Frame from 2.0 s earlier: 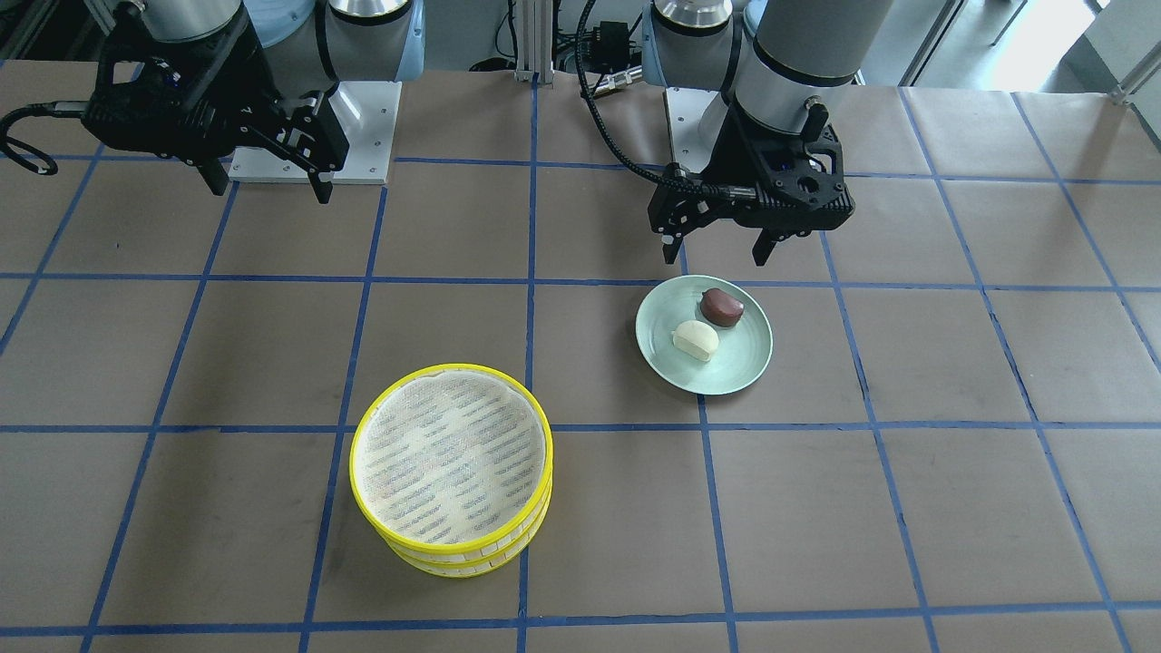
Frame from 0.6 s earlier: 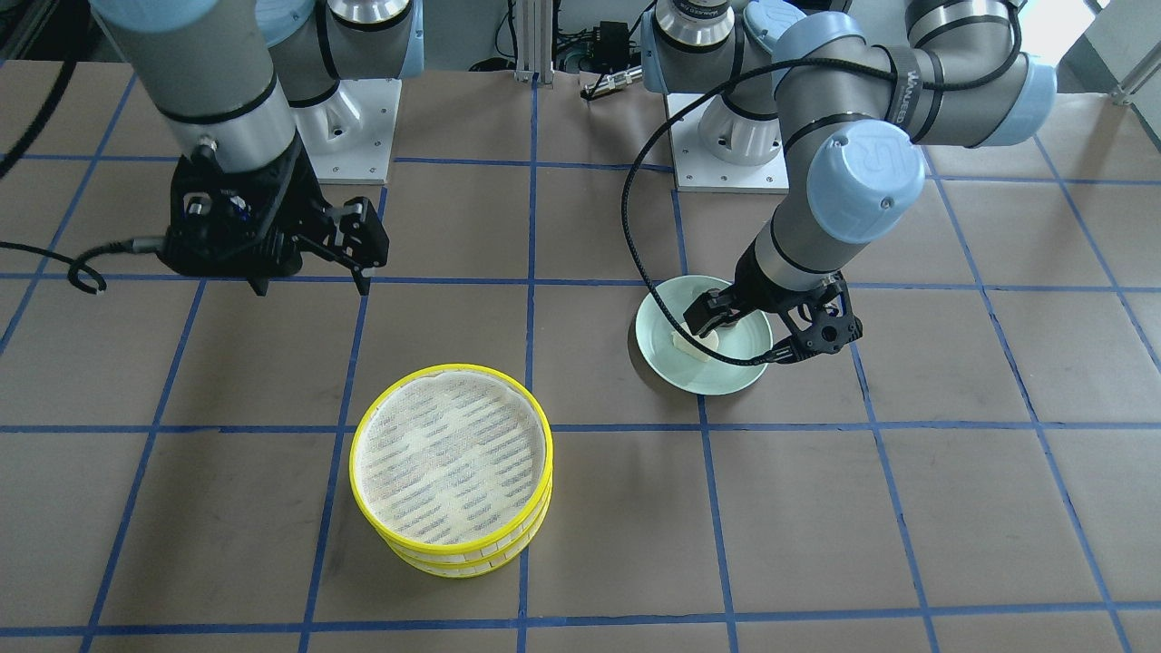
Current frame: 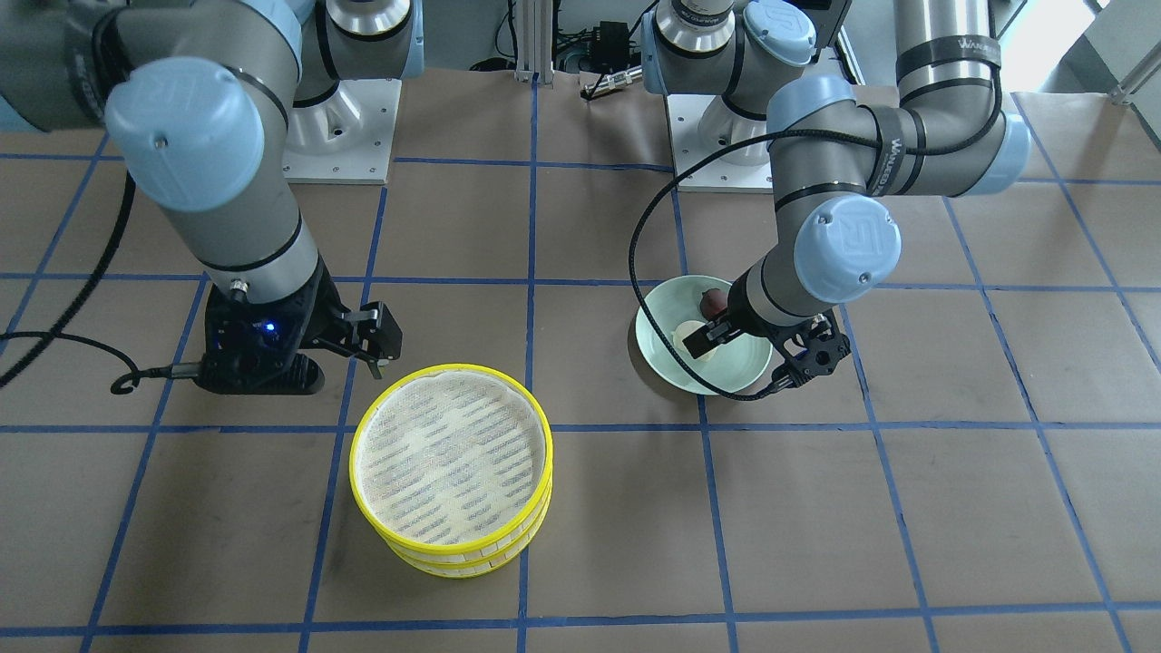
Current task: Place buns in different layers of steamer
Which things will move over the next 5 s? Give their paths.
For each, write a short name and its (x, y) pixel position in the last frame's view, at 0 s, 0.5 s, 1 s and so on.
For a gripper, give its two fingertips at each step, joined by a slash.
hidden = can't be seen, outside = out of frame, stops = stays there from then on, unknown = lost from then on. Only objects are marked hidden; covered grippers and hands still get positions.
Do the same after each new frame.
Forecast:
yellow-rimmed steamer layer: (452, 463) (452, 463) (451, 463) (451, 464) (450, 464) (380, 444) (287, 436) (199, 432) stops
white bun: (695, 339) (695, 339) (694, 340) (694, 341) (693, 343) (703, 353) (696, 395) (678, 441) (593, 460) (509, 479) (475, 490)
robot's left gripper: (745, 312)/(695, 347) (734, 321)/(687, 355) (726, 327)/(686, 357) (724, 330)/(686, 358) (712, 352)/(702, 360) (722, 366)/(719, 369) (738, 395)/(735, 398) (693, 458)/(690, 460) (565, 493)/(561, 494) (511, 502)/(508, 503) (500, 496)/(486, 503)
robot's right gripper: (386, 407)/(303, 407) (398, 457)/(320, 457) (393, 466)/(332, 467) (369, 469)/(360, 469) (361, 466)/(354, 467) (294, 439)/(287, 439) (125, 426)/(116, 425) (100, 427)/(92, 427) stops

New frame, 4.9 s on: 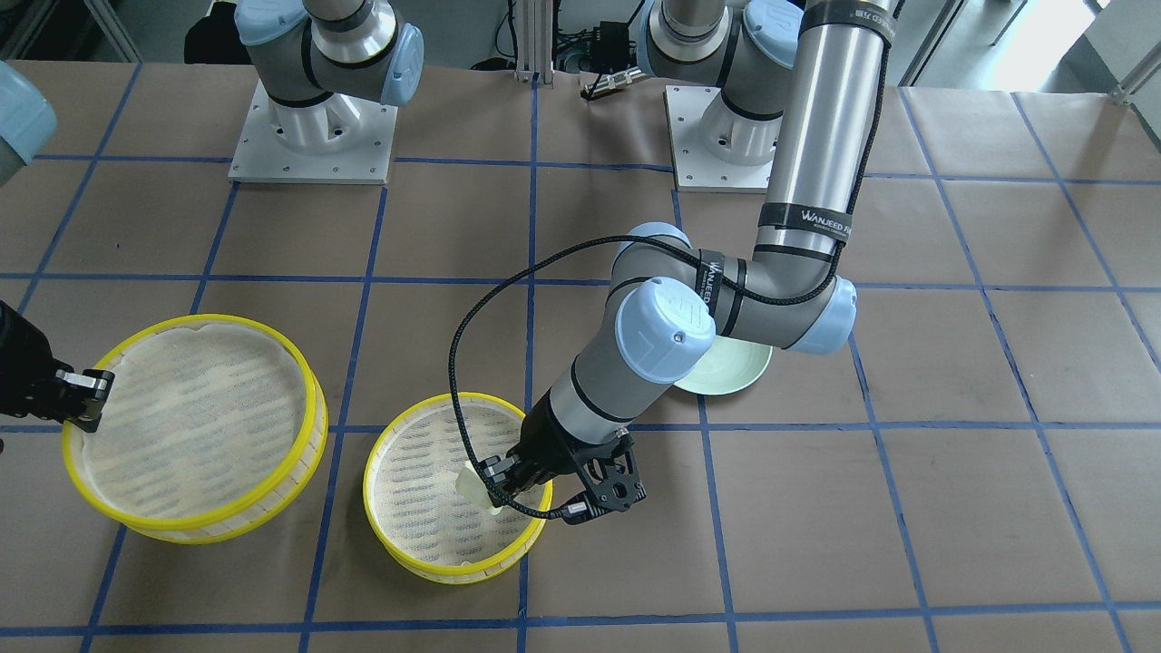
yellow-rimmed steamer layer: (194, 428) (210, 430) (245, 436) (371, 470) (428, 475) (455, 473) stops
white bun: (477, 486) (463, 513) (453, 533) hidden hidden hidden hidden hidden hidden hidden hidden
robot's left gripper: (499, 498)/(488, 502) (541, 475)/(489, 500) (711, 437)/(647, 465) (784, 371)/(725, 404) (762, 318)/(711, 351) (748, 307)/(702, 339) (738, 303)/(698, 331) (735, 303)/(697, 330) (735, 304)/(699, 331) (734, 307)/(703, 332) (724, 328)/(721, 331)
robot's right gripper: (96, 423)/(88, 423) (96, 422)/(88, 422) (144, 425)/(136, 425) (277, 448)/(269, 447) (357, 465)/(351, 464) stops

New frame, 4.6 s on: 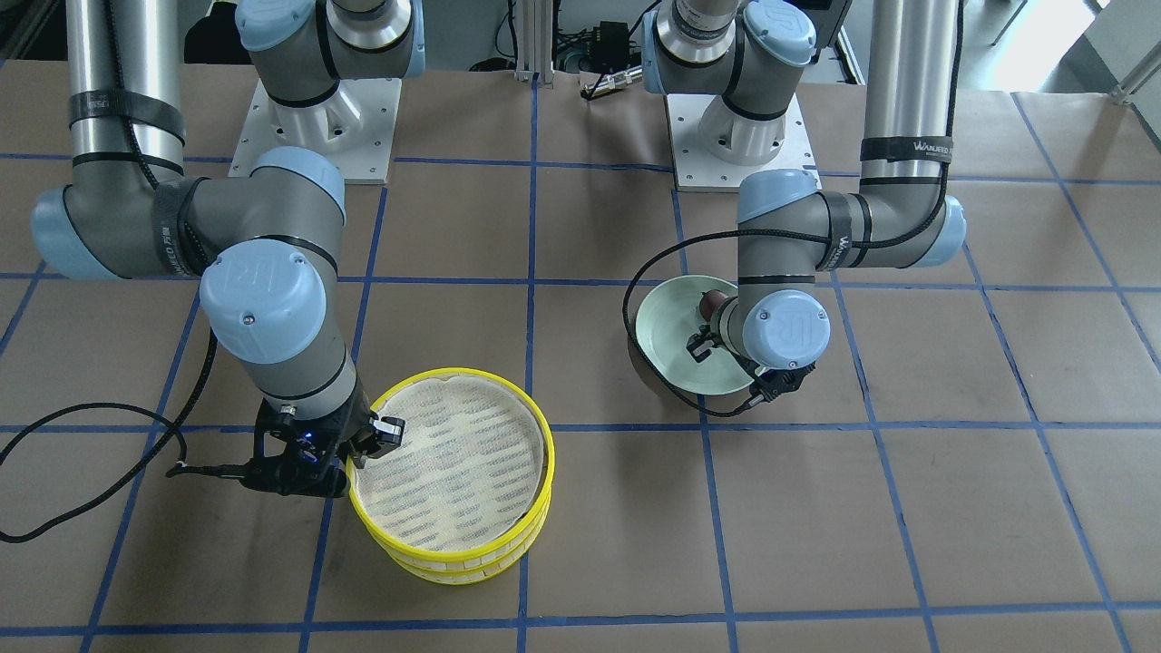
brown bun: (718, 307) (721, 322) (724, 337) (724, 360) (720, 403) (716, 446) (626, 452) (531, 456) (463, 472) (429, 505) (408, 526)
robot's left gripper: (734, 309)/(704, 333) (724, 329)/(721, 331) (732, 347)/(729, 350) (748, 381)/(746, 382) (763, 414)/(760, 416) (735, 447)/(733, 448) (632, 460)/(629, 460) (514, 465)/(511, 465) (483, 462)/(475, 462) (511, 452)/(452, 455) (597, 437)/(519, 444)
robot's right gripper: (362, 458)/(355, 458) (362, 459)/(355, 458) (366, 459)/(351, 458) (387, 458)/(325, 453) (349, 421)/(263, 422) (294, 317)/(195, 317) (291, 279)/(190, 279) stops

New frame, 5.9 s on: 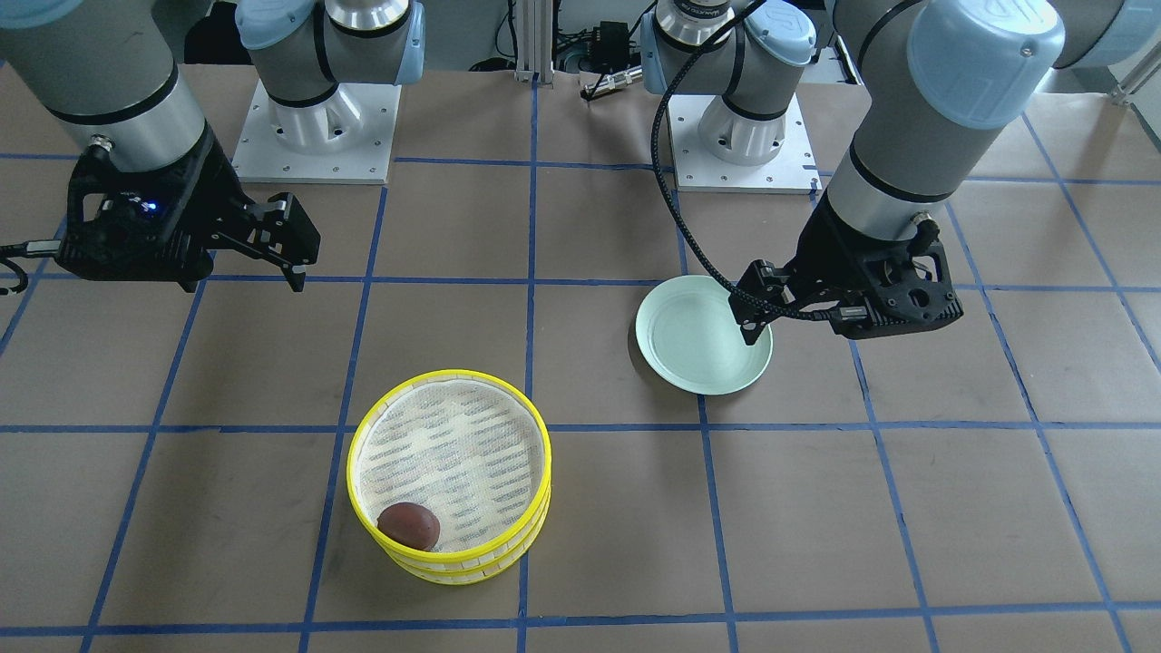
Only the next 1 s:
robot's left gripper: (830, 329)/(750, 340) (859, 302)/(777, 317) (824, 297)/(745, 307)

